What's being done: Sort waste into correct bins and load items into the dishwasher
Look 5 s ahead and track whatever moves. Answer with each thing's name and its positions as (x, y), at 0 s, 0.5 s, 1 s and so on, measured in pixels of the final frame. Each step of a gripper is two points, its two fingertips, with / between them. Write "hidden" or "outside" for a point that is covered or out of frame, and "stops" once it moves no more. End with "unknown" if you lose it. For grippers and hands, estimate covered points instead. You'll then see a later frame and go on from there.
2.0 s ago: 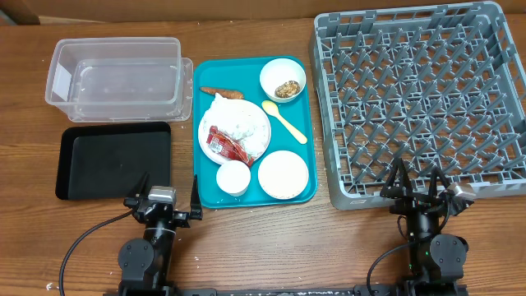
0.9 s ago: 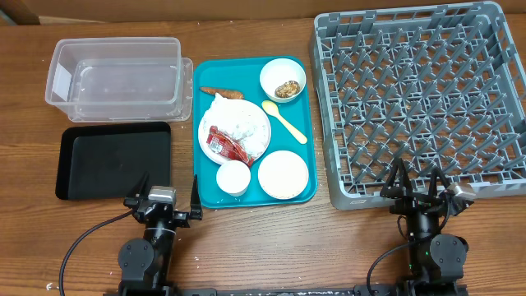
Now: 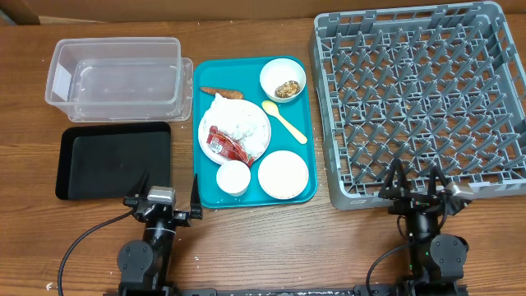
crumpled white napkin: (236, 121) (236, 121) (236, 121) (236, 121) (235, 119) (233, 117) (206, 86) (160, 65) (139, 79) (138, 89) (138, 89)
red foil wrapper: (228, 146) (228, 146) (228, 146) (228, 146) (222, 144) (214, 141) (202, 147) (196, 152) stops
robot's left gripper: (150, 170)/(195, 175) (145, 152)/(193, 159) (169, 89)/(214, 97) (217, 120)/(249, 120) (221, 133)/(250, 131) (232, 136)/(233, 136) (213, 69)/(213, 69) (130, 44)/(130, 44) (111, 69)/(150, 55) (158, 82)/(203, 77) (186, 140)/(225, 146)
robot's right gripper: (395, 160)/(433, 167) (396, 158)/(442, 156) (393, 129)/(441, 132) (377, 128)/(421, 132) (375, 132)/(419, 136) (375, 133)/(419, 138) (375, 133)/(419, 138) (375, 133)/(418, 138) (368, 134)/(410, 138) stops

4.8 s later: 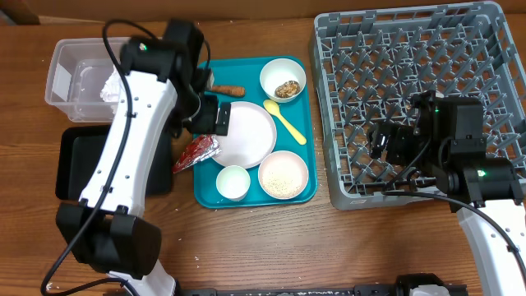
red foil wrapper: (196, 152) (196, 152) (196, 152) (196, 152) (201, 164) (200, 159) (160, 59) (150, 80) (147, 79) stops
robot's left gripper: (181, 133)/(224, 134) (191, 136)/(226, 147) (193, 138)/(220, 148) (197, 134)/(217, 142) (205, 141)/(208, 142) (203, 132)/(204, 132) (144, 30)/(144, 30) (127, 57)/(166, 53) (197, 56)/(235, 44) (212, 96)/(237, 81) (226, 90)/(227, 90)

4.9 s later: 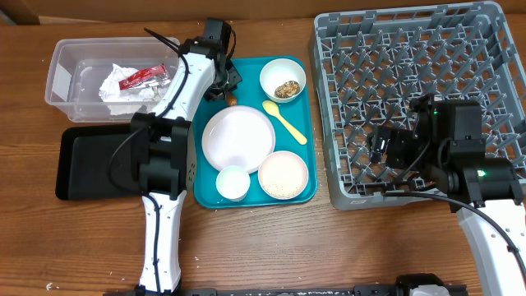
carrot: (225, 92) hidden hidden (108, 160) (113, 168) (113, 169) (113, 168) (113, 167) hidden hidden hidden
white cup: (233, 183) (233, 184) (233, 184) (233, 184) (233, 184) (233, 184) (233, 184) (233, 184) (242, 155) (252, 123) (261, 109)
robot's left gripper: (224, 92)/(228, 89) (226, 56)/(229, 55) (185, 56)/(189, 55) (106, 154)/(108, 151) (108, 180)/(125, 151) (130, 122)/(165, 105) (209, 144)/(241, 153) (211, 172)/(228, 178) (218, 180)/(218, 180) (244, 126)/(244, 126) (257, 111)/(257, 111)
robot's right gripper: (368, 140)/(410, 144) (368, 140)/(410, 145) (368, 142)/(410, 146) (368, 139)/(410, 143) (366, 140)/(407, 145) (366, 140)/(407, 144) (366, 140)/(407, 144) (365, 139)/(406, 143) (363, 138)/(404, 142) (320, 117)/(346, 104) (271, 126)/(286, 99)

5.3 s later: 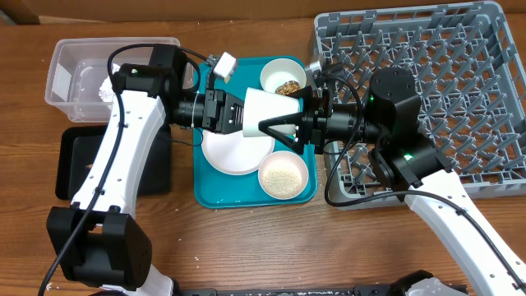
white cup: (270, 113) (309, 112) (380, 142) (387, 171) (388, 176) stops
shallow pale pink bowl: (283, 174) (283, 174) (283, 174) (283, 174) (283, 174) hidden hidden hidden hidden (237, 144) (157, 145)
white rice: (283, 179) (283, 179) (283, 179) (283, 179) (283, 179) hidden hidden hidden hidden hidden (151, 152)
robot's left gripper: (266, 116)/(266, 116) (254, 122)/(260, 119) (207, 114)/(225, 112) (203, 114)/(223, 114) (233, 126)/(253, 131) (292, 172)/(302, 192) (288, 185)/(294, 203) (285, 195)/(288, 202) (287, 186)/(287, 186) (253, 142)/(253, 142) (166, 140)/(166, 140)
robot's right gripper: (261, 126)/(269, 106) (316, 101)/(326, 94) (377, 145)/(401, 152) (380, 159)/(411, 170) (381, 129)/(423, 143) (382, 121)/(426, 134) stops

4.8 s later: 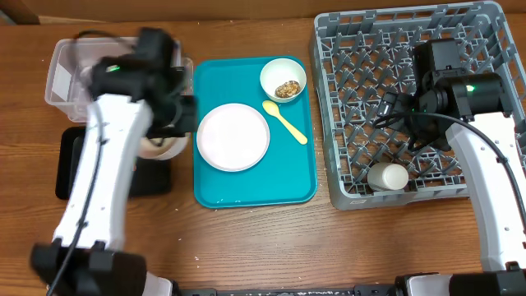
shallow pale pink bowl: (162, 135) (147, 165) (152, 156) (153, 146) (151, 142) (155, 148) (139, 142) (141, 144) (192, 126) (279, 164) (280, 164)
white rice: (156, 141) (142, 173) (145, 175) (148, 173) stops
robot's left gripper: (184, 130)/(184, 130) (163, 154)/(163, 153) (152, 137)/(152, 137) (142, 135)/(141, 135) (139, 132)/(139, 132) (142, 136)/(142, 135) (133, 130)/(133, 130) (135, 131)/(135, 131) (207, 124)/(207, 124) (284, 176)/(285, 176) (283, 180)/(283, 181)

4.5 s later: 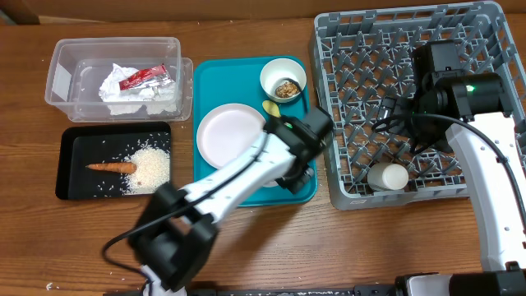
deep white bowl: (283, 80) (283, 80) (283, 80) (283, 80) (283, 80) hidden (277, 79) (277, 78) (264, 80) (215, 74) (117, 134)
brown granola chunk: (287, 89) hidden hidden hidden hidden hidden hidden hidden hidden hidden (113, 140)
robot's left gripper: (284, 176)/(285, 176) (283, 180)/(283, 181) (283, 166)/(299, 178) (251, 65)/(279, 71) (279, 85)/(295, 101) (284, 88)/(294, 101) (287, 93)/(289, 96) (287, 90)/(290, 95) (282, 93)/(282, 93) (235, 74)/(235, 74) (145, 120)/(145, 119)

